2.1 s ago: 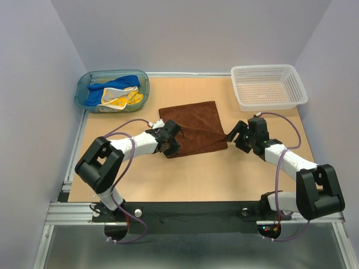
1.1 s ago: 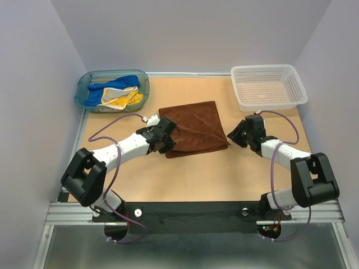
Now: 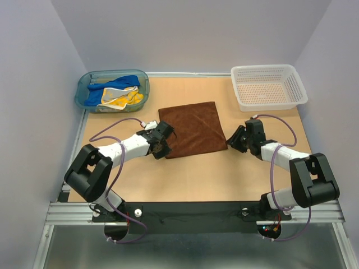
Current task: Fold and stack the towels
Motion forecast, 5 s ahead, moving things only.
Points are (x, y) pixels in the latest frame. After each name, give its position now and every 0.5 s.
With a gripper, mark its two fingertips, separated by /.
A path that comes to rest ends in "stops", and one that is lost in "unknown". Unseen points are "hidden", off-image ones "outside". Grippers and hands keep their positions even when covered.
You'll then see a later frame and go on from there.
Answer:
brown towel: (192, 129) (192, 129) (193, 131) (193, 139) (191, 144) (190, 144) (187, 143) stops
robot's left gripper: (165, 154)/(165, 154) (160, 153)/(167, 149) (169, 150)/(172, 149) (164, 159)/(167, 158) (162, 144)/(168, 143) (163, 140)/(166, 139) (157, 139)/(160, 138) (156, 118)/(166, 115) (154, 116)/(164, 117) (154, 117)/(163, 118) (152, 131)/(162, 131)
robot's right gripper: (227, 141)/(232, 144) (224, 137)/(228, 139) (219, 144)/(222, 145) (223, 161)/(227, 162) (221, 135)/(225, 136) (218, 141)/(221, 142) (224, 138)/(226, 139) (216, 116)/(221, 116) (211, 117)/(216, 116) (211, 117)/(216, 115) (214, 116)/(215, 115)

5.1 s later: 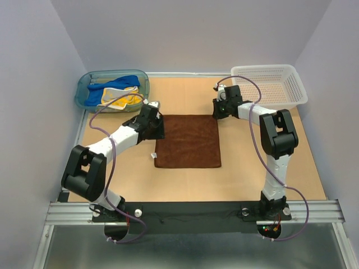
brown towel: (188, 141) (188, 142) (195, 145) (195, 145) (195, 145) (195, 145) (195, 145) (195, 145) (194, 145) (193, 144) (191, 143)
robot's left gripper: (155, 136)/(164, 135) (163, 159)/(168, 158) (164, 167)/(172, 166) (156, 121)/(166, 121) (158, 115)/(167, 117) (161, 117)/(169, 119) (160, 119)/(168, 121) (161, 120)/(165, 121) (162, 120)/(162, 120) (159, 119)/(161, 120) (156, 119)/(160, 119)

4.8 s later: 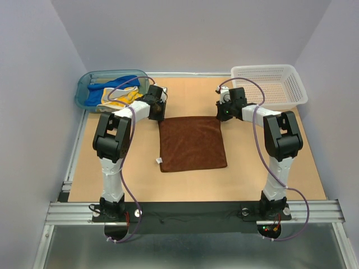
brown towel: (192, 143) (191, 143) (190, 141) (191, 133) (191, 131) (191, 137) (192, 141) stops
robot's left gripper: (156, 119)/(161, 120) (158, 119)/(158, 119) (158, 118)/(158, 118) (158, 110)/(158, 110) (158, 110)/(158, 110) (157, 123)/(158, 123) (159, 137)/(159, 137) (159, 140)/(160, 140) (159, 140)/(159, 140) (159, 143)/(161, 142) (155, 142)/(167, 141)
robot's right gripper: (219, 117)/(219, 117) (218, 117)/(218, 117) (219, 112)/(219, 112) (219, 104)/(219, 104) (221, 102)/(221, 102) (223, 113)/(223, 113) (224, 125)/(224, 125) (226, 130)/(226, 130) (226, 133)/(226, 133) (224, 135)/(226, 135) (219, 130)/(223, 130)

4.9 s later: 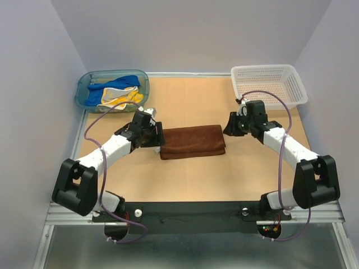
robot's left gripper: (153, 143)/(165, 142) (168, 140)/(178, 140) (160, 150)/(170, 148) (159, 151)/(168, 148) (161, 152)/(168, 150) (160, 152)/(167, 150) (161, 152)/(164, 151) (159, 151)/(164, 150) (162, 150)/(162, 150) (161, 144)/(161, 144) (161, 152)/(161, 152)
robot's right gripper: (222, 131)/(226, 131) (210, 138)/(214, 137) (216, 140)/(222, 141) (222, 139)/(229, 141) (225, 145)/(226, 145) (225, 142)/(225, 142) (225, 142)/(225, 142) (225, 142)/(225, 142) (225, 143)/(225, 143) (226, 140)/(226, 140) (226, 144)/(226, 144)

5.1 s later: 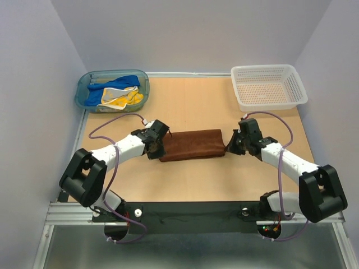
brown towel: (192, 145) (192, 146) (193, 146) (192, 146) (187, 146) (186, 146) (187, 145) (187, 145) (188, 146) (186, 145) (185, 144)
robot's left gripper: (160, 156)/(160, 156) (154, 158)/(163, 156) (163, 149)/(169, 148) (160, 155)/(165, 153) (155, 152)/(161, 150) (163, 136)/(180, 136) (209, 145)/(225, 153) (208, 153)/(221, 161) (211, 155)/(218, 159) (210, 153)/(211, 153) (209, 151)/(209, 151)
robot's right gripper: (226, 148)/(226, 148) (224, 149)/(229, 151) (219, 150)/(223, 151) (224, 144)/(227, 145) (212, 134)/(216, 135) (234, 119)/(247, 125) (238, 138)/(253, 146) (238, 142)/(252, 150) (235, 145)/(249, 152) (228, 144)/(242, 152) (217, 139)/(225, 150)

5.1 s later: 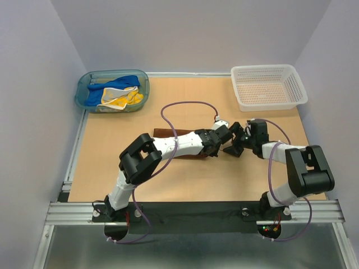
brown towel: (185, 143) (185, 143) (186, 144) (190, 141) (200, 123) (221, 97) (243, 81) (247, 84) (251, 86) (253, 88) (255, 87)
white plastic basket: (269, 87) (269, 87) (269, 87) (269, 87) (269, 87) (269, 87) (269, 87) (272, 87) (275, 87) stops
robot's left gripper: (209, 151)/(210, 151) (209, 149)/(209, 149) (211, 149)/(211, 149) (205, 144)/(220, 148) (157, 115)/(174, 114) (137, 126)/(155, 125) (137, 131)/(153, 130) (137, 132)/(153, 132) stops
robot's right gripper: (215, 138)/(222, 149) (204, 135)/(210, 146) (203, 139)/(208, 146) (207, 143)/(208, 143) (214, 114)/(215, 115) (231, 80)/(232, 80) (256, 72)/(257, 71) (264, 79)/(264, 78) (270, 82)/(270, 82) (272, 86)/(273, 86) (275, 86)/(276, 86)

